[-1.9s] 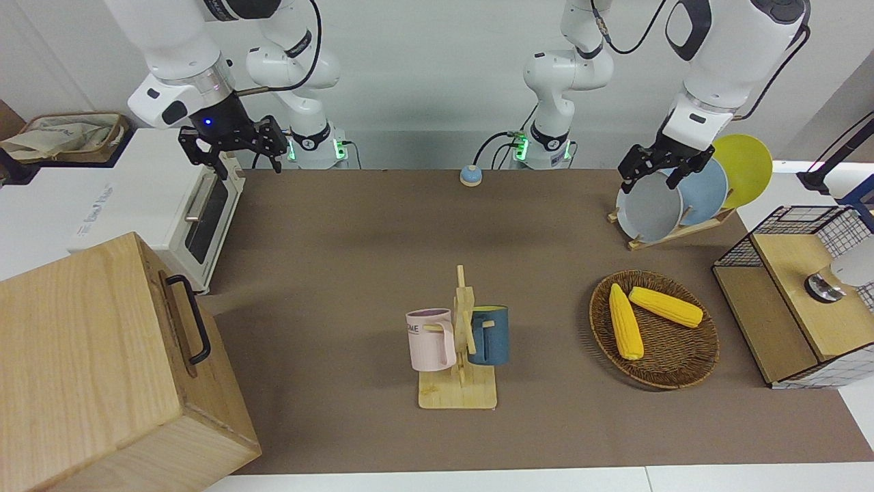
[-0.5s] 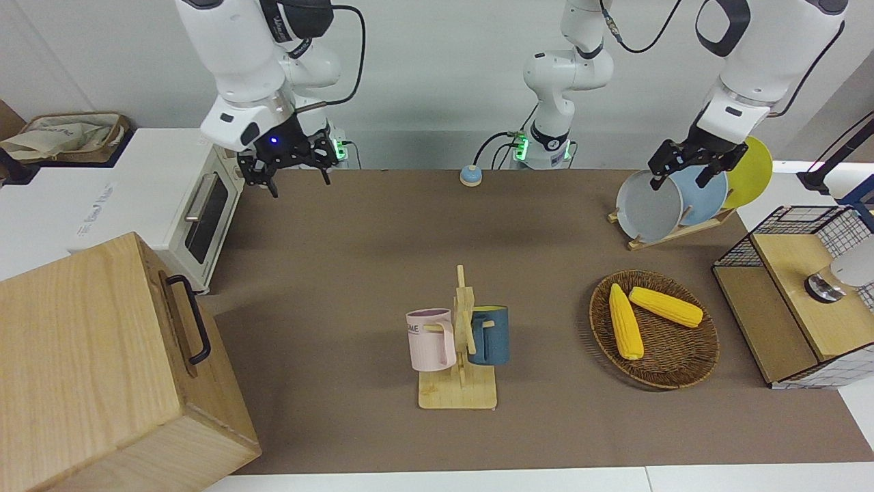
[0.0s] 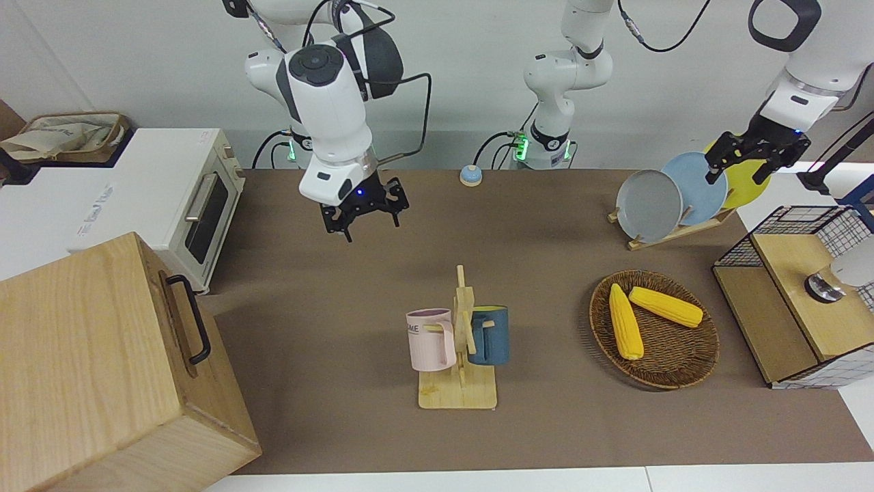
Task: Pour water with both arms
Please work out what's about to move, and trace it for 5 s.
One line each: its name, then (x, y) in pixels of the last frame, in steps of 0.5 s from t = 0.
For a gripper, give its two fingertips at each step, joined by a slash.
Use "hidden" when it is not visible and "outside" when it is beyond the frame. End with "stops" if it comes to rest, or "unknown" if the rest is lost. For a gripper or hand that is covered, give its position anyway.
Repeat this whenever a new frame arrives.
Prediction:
pink mug: (430, 339) (430, 339) (430, 339) (430, 339) (433, 340) (431, 338) (424, 336) (400, 336) (376, 335) (373, 326) (411, 299)
white bottle with silver cap: (847, 269) (847, 269) (847, 269) (847, 269) (847, 269) (847, 269) (847, 268) (849, 263) (851, 259) (840, 249) (805, 231)
left gripper: (350, 242)/(397, 225) (373, 296)/(418, 279) (374, 324)/(421, 307) (391, 326)/(415, 315) (399, 325)/(407, 322) (399, 323)/(405, 320) (393, 321)/(398, 318) (370, 319)/(376, 317) (347, 318)/(354, 315) (346, 308)/(353, 306) (388, 283)/(395, 280)
right gripper: (710, 183)/(758, 183) (764, 182)/(810, 186) (806, 200)/(852, 205) (830, 229)/(868, 231) (836, 251)/(870, 248) (835, 262)/(868, 256) (834, 267)/(868, 260) (838, 264)/(870, 256) (843, 262)/(871, 253) (831, 254)/(860, 244) (788, 239)/(821, 228)

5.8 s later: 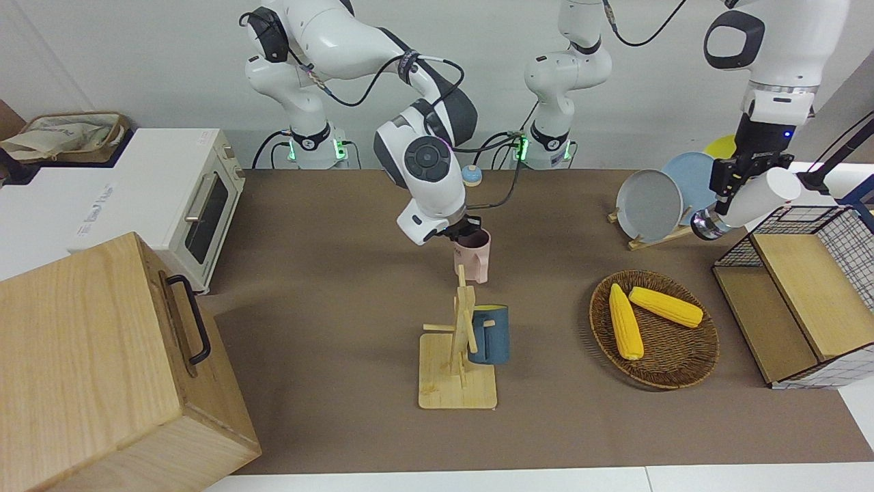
pink mug: (471, 256) (489, 259) (507, 262) (522, 265) stops
white bottle with silver cap: (748, 202) (717, 202) (686, 202) (655, 203) (623, 205) (589, 206) (556, 203) (537, 201) (528, 200) (523, 205) (524, 209)
left gripper: (456, 242)/(462, 239) (481, 244)/(485, 241) (505, 246)/(508, 243) (512, 244)/(520, 242) (452, 226)/(482, 230) (375, 213)/(422, 218) (283, 207)/(334, 210) (238, 202)/(290, 203) (233, 198)/(285, 198) (226, 189)/(280, 189) (225, 185)/(279, 185)
right gripper: (720, 213)/(759, 201) (691, 212)/(730, 201) (662, 211)/(701, 202) (633, 211)/(671, 203) (602, 211)/(640, 204) (569, 211)/(606, 205) (538, 207)/(574, 202) (519, 203)/(555, 199) (509, 203)/(546, 199) (504, 209)/(542, 205) (505, 211)/(543, 207)

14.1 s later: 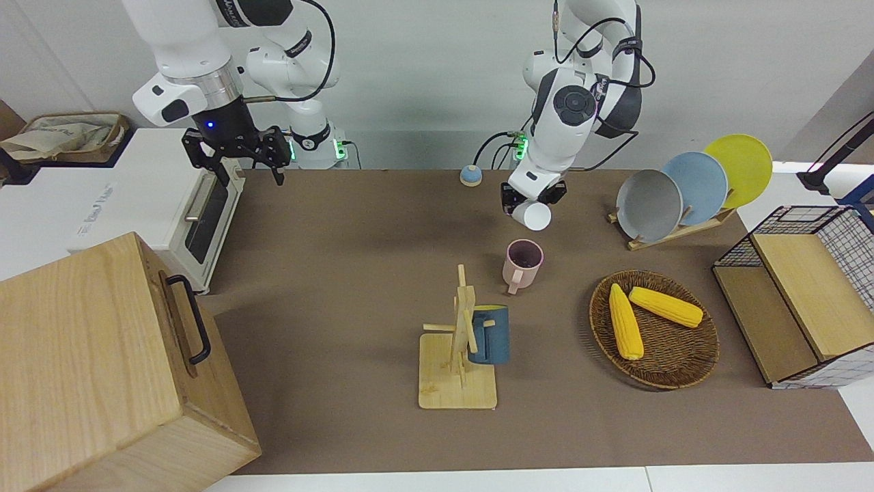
white bottle with silver cap: (531, 213) (534, 212) (581, 217) (644, 219) (754, 214) (833, 232) (848, 248) (858, 251) (857, 261) (852, 265) (849, 267)
right gripper: (509, 213)/(549, 209) (511, 216)/(551, 210) (559, 223)/(599, 216) (623, 228)/(662, 218) (728, 227)/(769, 213) (808, 243)/(848, 228) (834, 254)/(869, 243) (853, 250)/(873, 243) (849, 262)/(873, 254) stops

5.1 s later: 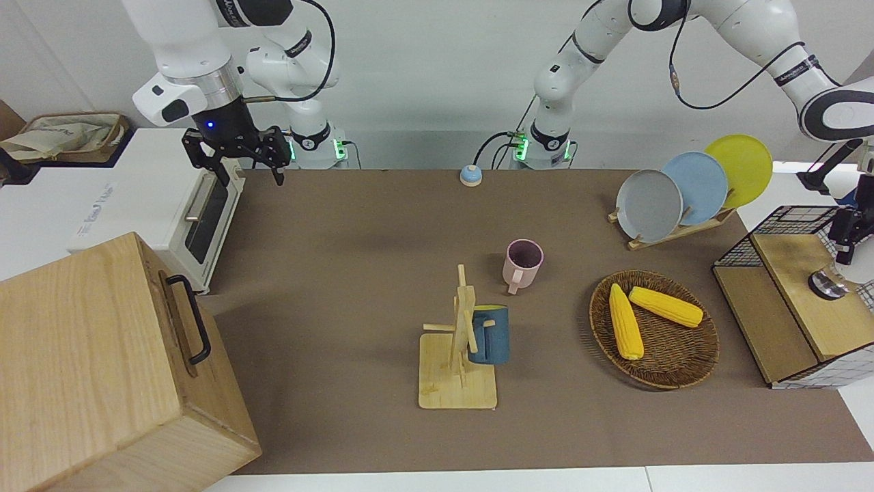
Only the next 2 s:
right gripper: (843, 264)/(873, 256) (832, 234)/(871, 233) (814, 202)/(859, 206) (768, 207)/(813, 209) (722, 213)/(768, 211)

